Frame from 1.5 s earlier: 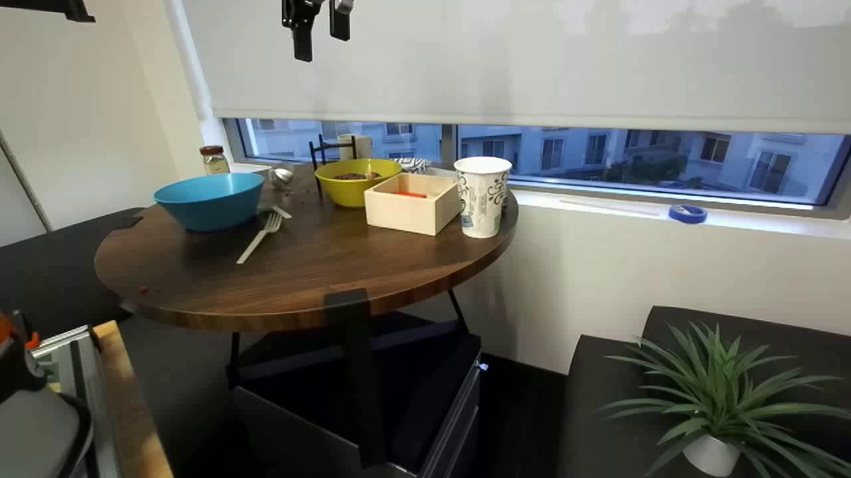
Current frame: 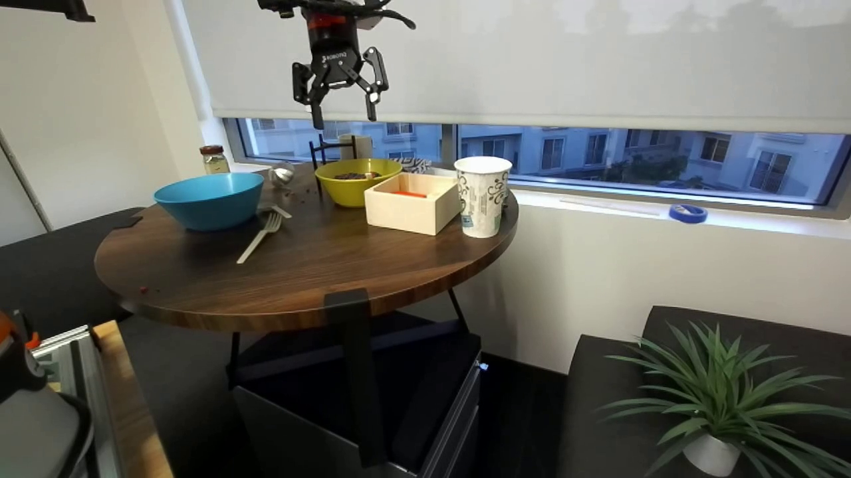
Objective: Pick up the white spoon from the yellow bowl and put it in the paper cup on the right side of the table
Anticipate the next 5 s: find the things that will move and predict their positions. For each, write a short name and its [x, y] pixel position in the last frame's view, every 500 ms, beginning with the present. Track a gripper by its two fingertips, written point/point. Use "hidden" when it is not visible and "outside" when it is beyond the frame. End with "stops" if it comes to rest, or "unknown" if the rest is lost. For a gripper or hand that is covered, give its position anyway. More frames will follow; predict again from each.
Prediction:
white plastic spoon: [370, 178] [370, 178] [370, 178] [370, 178] [370, 178] [370, 178] [365, 175] [351, 162] [338, 148] [341, 129] [352, 67]
gripper: [372, 121]/[322, 129] [380, 127]/[333, 138] [390, 136]/[343, 147] [388, 154]/[344, 161] [383, 162]/[346, 167] [378, 176]/[350, 178] [369, 186]/[358, 187] [357, 177]/[351, 177] [341, 153]/[334, 153] [343, 130]/[335, 131] [353, 65]/[345, 69]

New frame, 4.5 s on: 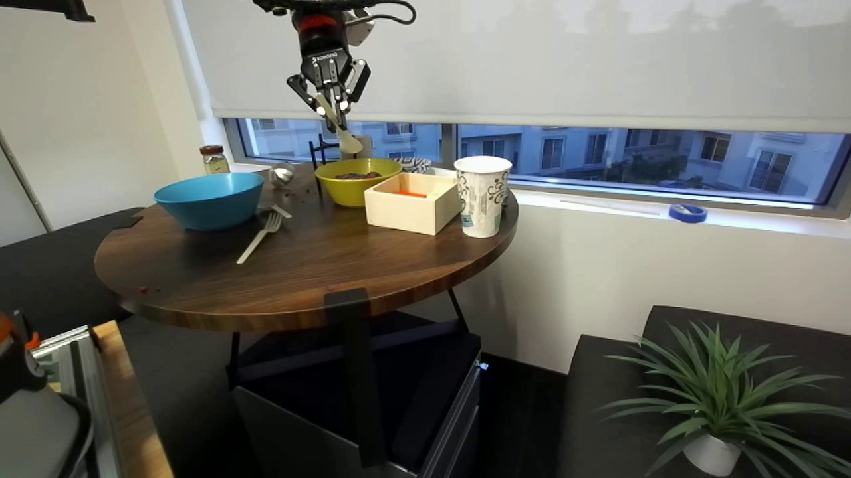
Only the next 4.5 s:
white plastic spoon: [342, 127] [353, 63] [408, 46] [450, 83] [463, 121] [474, 142] [479, 161] [482, 189] stops
gripper: [343, 127]/[336, 129] [355, 60]/[347, 65] [414, 39]/[406, 46] [453, 88]/[444, 93] [468, 123]/[459, 127] [480, 143]/[471, 146] [484, 159]/[476, 162] [491, 146]/[459, 155] [444, 121]/[398, 134] [387, 98]/[351, 108]

